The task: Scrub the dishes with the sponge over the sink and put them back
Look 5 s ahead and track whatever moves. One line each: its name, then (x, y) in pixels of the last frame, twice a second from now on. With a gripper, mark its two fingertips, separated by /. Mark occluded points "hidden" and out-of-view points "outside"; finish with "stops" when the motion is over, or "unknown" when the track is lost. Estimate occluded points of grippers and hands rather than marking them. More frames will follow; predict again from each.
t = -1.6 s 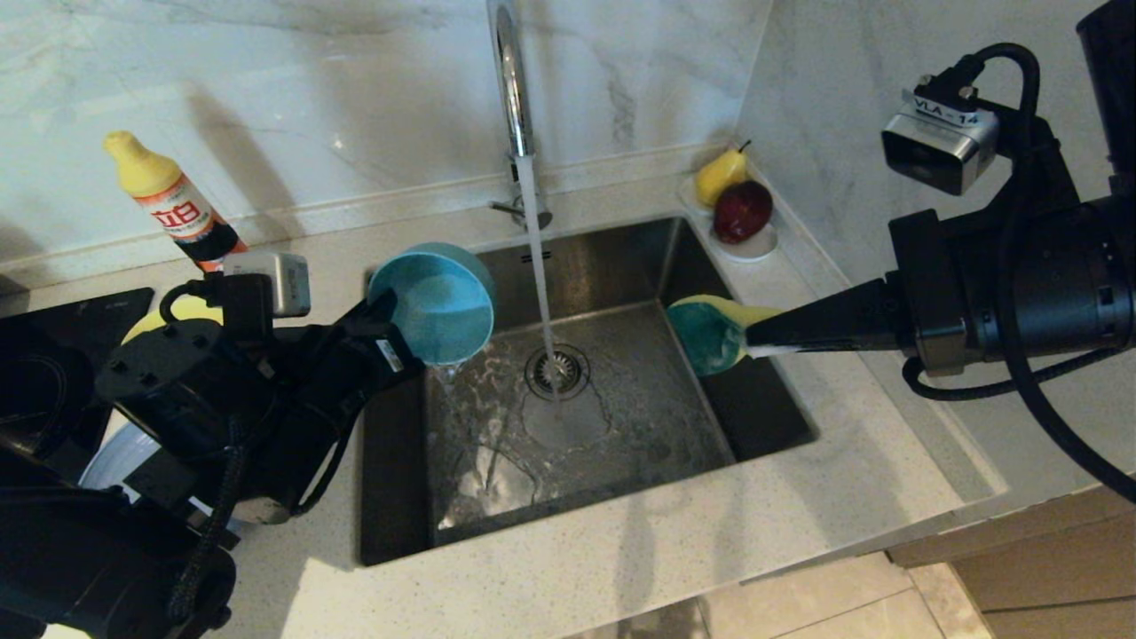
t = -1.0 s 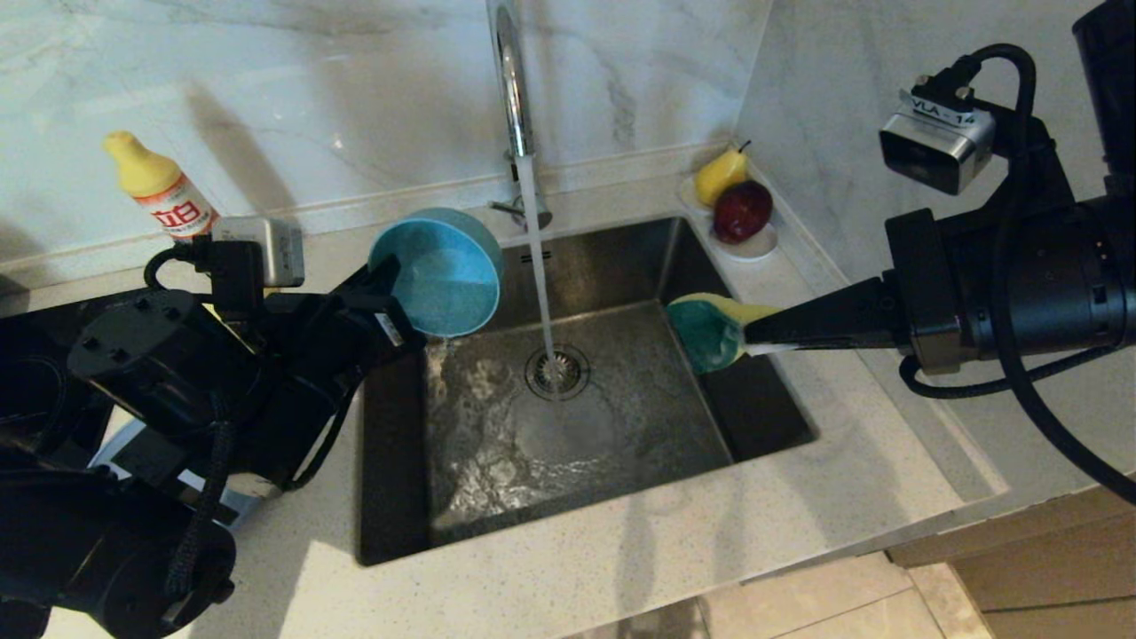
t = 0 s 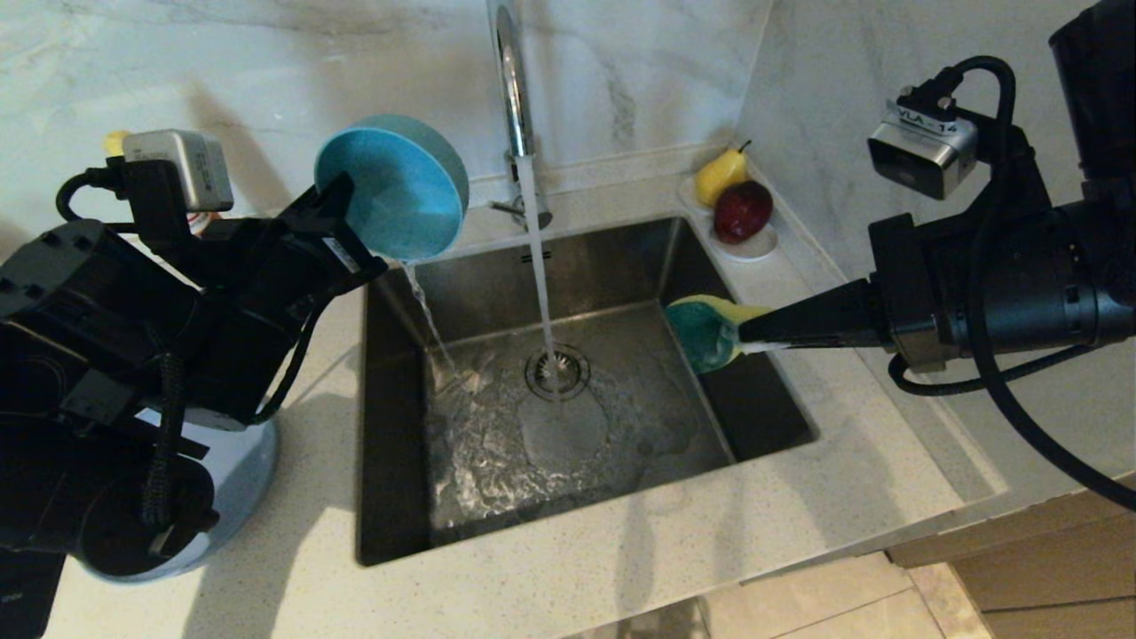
teal bowl: (392, 188) (392, 220) (392, 253) (380, 281) (316, 292) (252, 303) (142, 318) (39, 351) (6, 383) (2, 411) (0, 419)
green and yellow sponge: (714, 332) (715, 329) (716, 327) (719, 327) (727, 336) (736, 345) (736, 358) (735, 378) stops
robot's left gripper: (342, 183)/(343, 183) (322, 143)/(324, 143) (317, 165)/(318, 165) (345, 301)/(346, 301) (304, 339)/(305, 339) (219, 334)/(221, 333) (81, 357)/(83, 356) outside outside outside outside
robot's right gripper: (737, 340)/(738, 341) (735, 342)/(736, 343) (739, 340)/(740, 341) (741, 338)/(742, 338) (745, 352)/(747, 353) (761, 357)/(762, 358) (758, 369)/(760, 369) (756, 394)/(758, 395) stops

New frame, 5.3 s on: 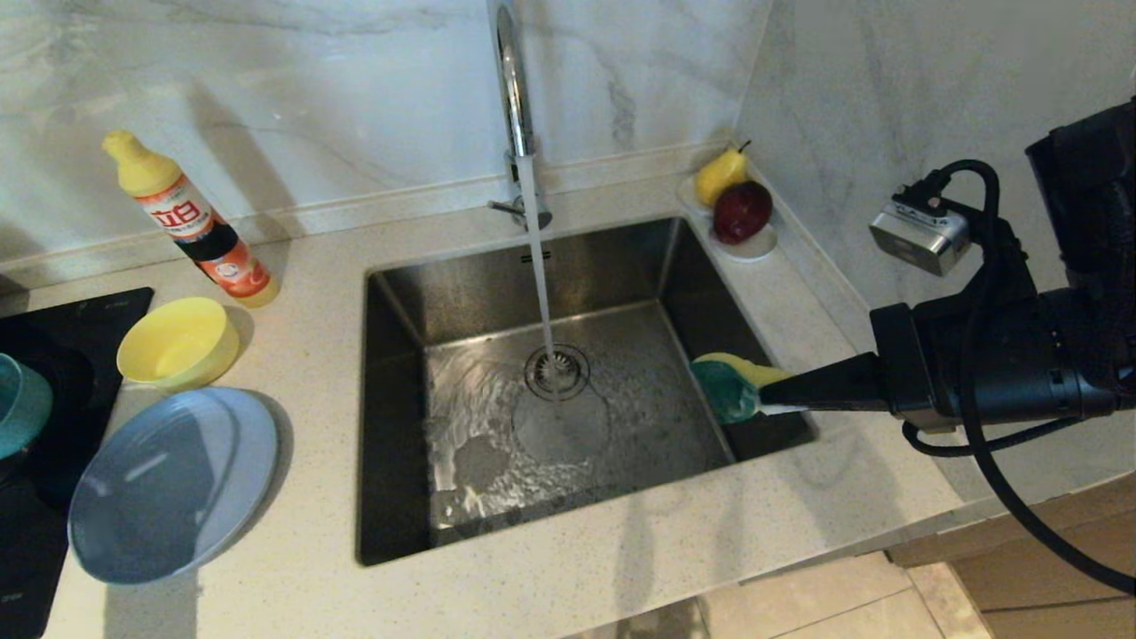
green and yellow sponge: (737, 385) (733, 387) (733, 391) (735, 396) (735, 396) (738, 403) (738, 404) (739, 408) stops
robot's left gripper: outside outside outside outside outside (16, 363)/(17, 361) (40, 371)/(78, 338) (58, 384)/(125, 333) (92, 390)/(168, 335) (100, 405)/(181, 350) (111, 407)/(189, 354)
robot's right gripper: (759, 404)/(760, 404) (756, 404)/(757, 405) (756, 408)/(757, 409) (757, 415)/(758, 416) (756, 416)/(758, 417) (760, 425)/(761, 426) (761, 427)/(762, 427) (760, 429)/(761, 429) (763, 434)/(764, 435) stops

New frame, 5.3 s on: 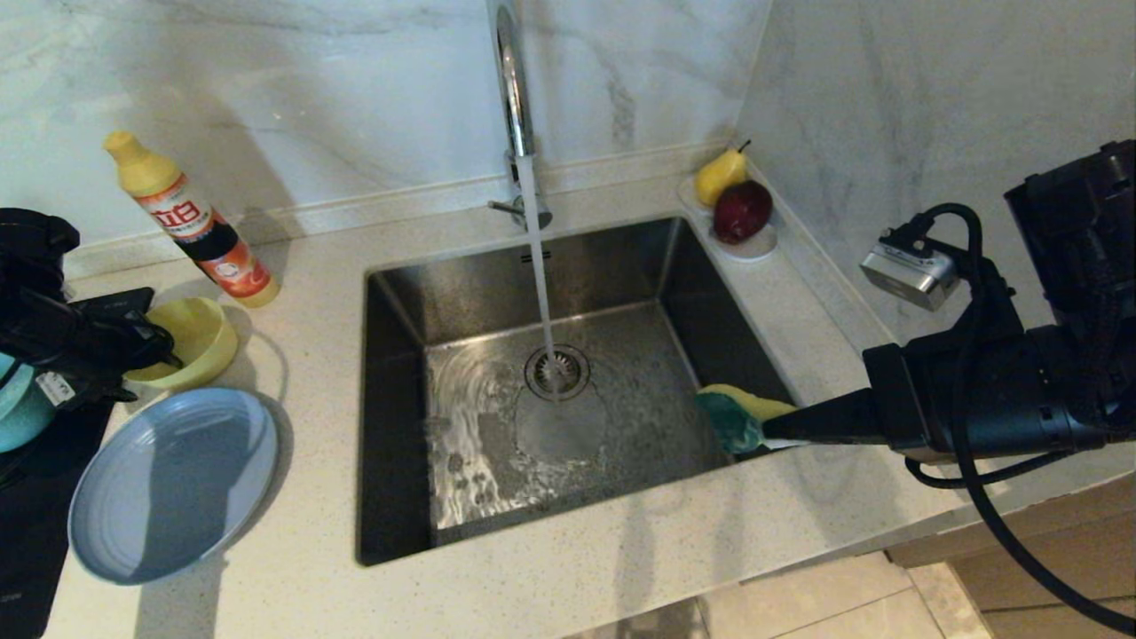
yellow bowl: (177, 344) (175, 333) (127, 316) (70, 280) (139, 243) (247, 239) (433, 302) (490, 315) (518, 323) (530, 328) (510, 296)
robot's left gripper: (131, 398)/(174, 368) (139, 368)/(141, 367) (86, 352)/(88, 351) outside (4, 240)/(6, 238) (239, 287)/(241, 286) (393, 325)/(394, 324) (448, 343)/(450, 342) (488, 344)/(490, 343) stops
robot's right gripper: (762, 439)/(763, 439) (762, 438)/(763, 439) (765, 437)/(766, 438) (769, 434)/(770, 435) (774, 435)/(775, 435) (775, 438)/(776, 438) (776, 430)/(777, 430) (777, 428)/(778, 428) (783, 429)/(784, 429) stops

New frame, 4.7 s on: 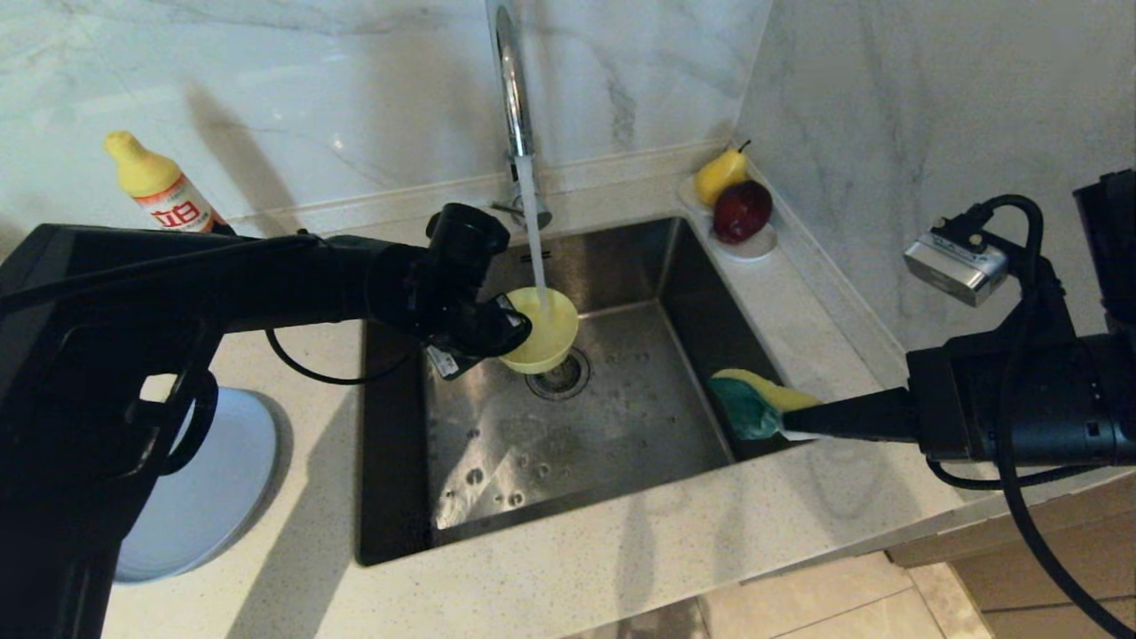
yellow bowl: (534, 330) (498, 279) (462, 229) (427, 180) (421, 172) (415, 164) (412, 174) (419, 234) (427, 294) (467, 342) (516, 372)
green and yellow sponge: (758, 405) (757, 408) (756, 412) (754, 415) (750, 413) (745, 410) (742, 408) (740, 406) (739, 404) (717, 414) (666, 434)
robot's left gripper: (494, 350)/(496, 349) (463, 328)/(464, 328) (394, 249)/(396, 248) (368, 184)/(370, 183) (350, 130)/(352, 130) (346, 121)/(348, 121) (347, 138)/(349, 138) (337, 151)/(339, 151) (369, 240)/(371, 241) (416, 322)/(417, 322) (473, 356)/(475, 356)
robot's right gripper: (782, 430)/(783, 430) (782, 441)/(783, 441) (775, 441)/(776, 441) (775, 439)/(776, 440) (772, 438)/(773, 439) (762, 433)/(764, 433) (757, 432)/(758, 432) (759, 435)/(760, 436) (767, 430)/(768, 430) (777, 439)/(777, 440) (708, 477)/(708, 477)

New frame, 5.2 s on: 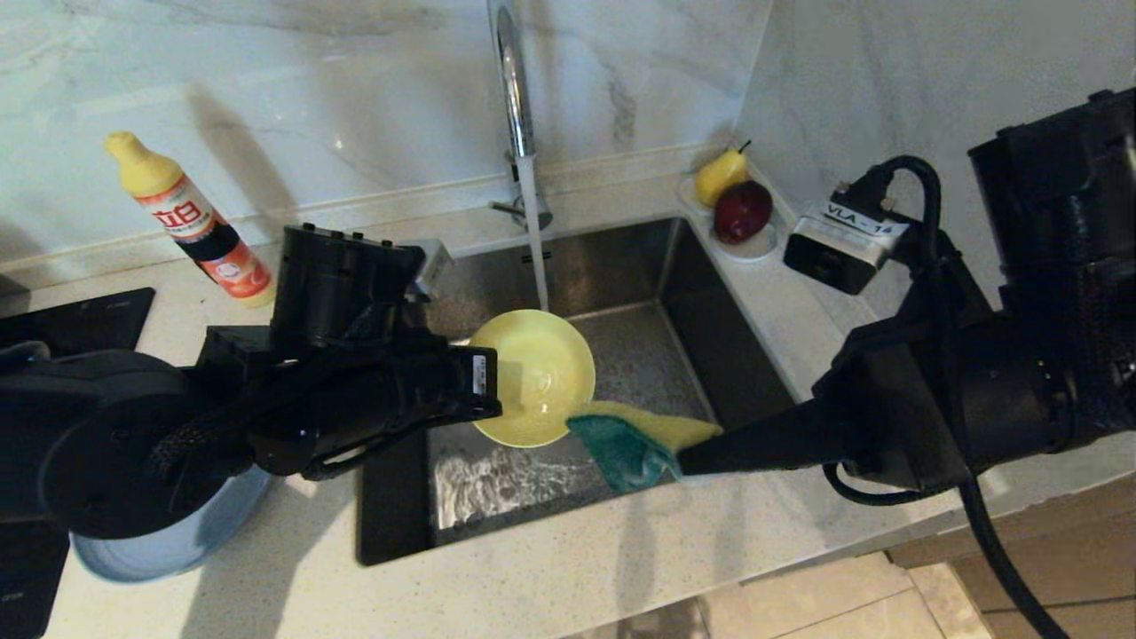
yellow bowl: (527, 378) (541, 352) (568, 364) (570, 379) (572, 394) (575, 403) (575, 401) (568, 401) (562, 391) (556, 373) (551, 349)
green and yellow sponge: (637, 444) (580, 480) (572, 442) (570, 423) (569, 403) (567, 388) (564, 385) (565, 380) (564, 374) (561, 371) (555, 367)
robot's left gripper: (482, 362)/(484, 362) (494, 343)/(495, 343) (518, 358)/(520, 357) (516, 372)/(517, 372) (520, 377)/(521, 377) (526, 392)/(527, 392) (524, 389)/(525, 389) (512, 394)/(514, 394) (507, 387)/(509, 387) (504, 353)/(506, 353) (499, 332)/(501, 332)
robot's right gripper: (674, 480)/(675, 479) (606, 520)/(607, 519) (585, 469)/(586, 469) (609, 408)/(610, 409) (605, 390)/(606, 391) (577, 390)/(579, 390) (575, 385)/(577, 385) (595, 365)/(596, 365) (618, 360)/(620, 360) (609, 381)/(610, 381) (580, 382)/(582, 383)

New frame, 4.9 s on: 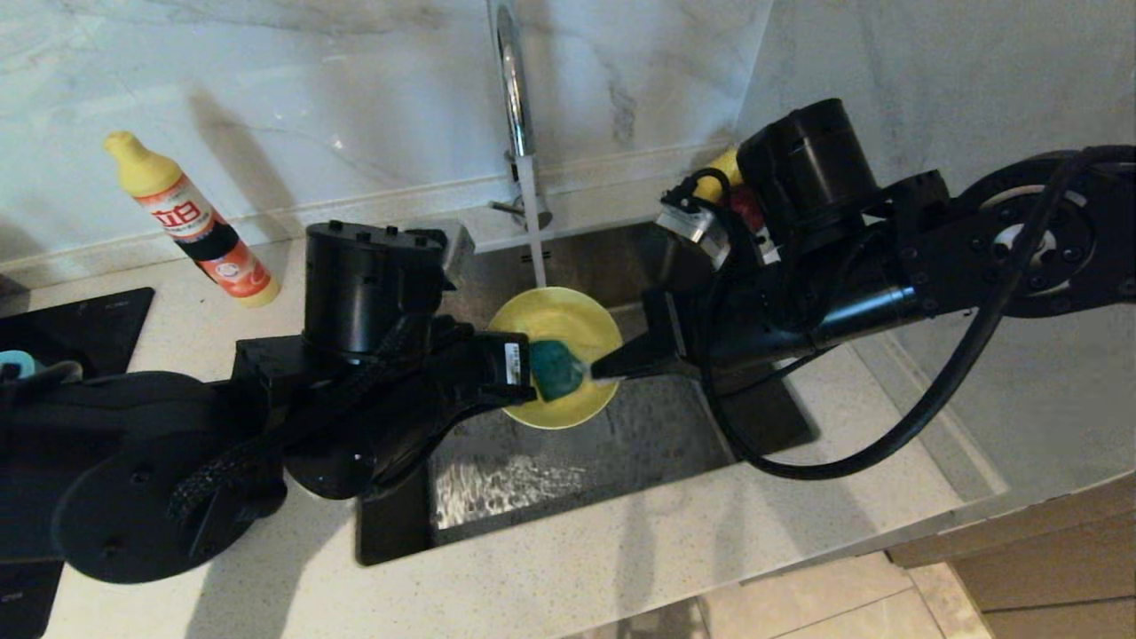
yellow bowl: (552, 357) (548, 337) (548, 351) (550, 352) (547, 361) (547, 368) (550, 369) (552, 367) (551, 365) (550, 364) (513, 349)
green and yellow sponge: (557, 367) (548, 366) (548, 360) (557, 350) (594, 349) (613, 353) (602, 360) (575, 384) (572, 376) (552, 356) (528, 363)
robot's left gripper: (501, 340)/(502, 340) (492, 311)/(494, 312) (492, 325)/(494, 326) (489, 333)/(492, 333) (489, 336)/(491, 336) (489, 340)/(491, 341) (495, 342)/(497, 343) (499, 342)/(501, 343) (495, 342)/(497, 342) (493, 345)/(495, 345) (465, 333)/(467, 333)
robot's right gripper: (583, 379)/(585, 380) (575, 392)/(577, 392) (579, 371)/(580, 372) (600, 339)/(602, 340) (623, 315)/(624, 315) (623, 314)/(625, 315) (586, 334)/(587, 335) (561, 362)/(562, 362) (560, 357)/(562, 358) (576, 323)/(578, 323) (612, 288)/(614, 289)

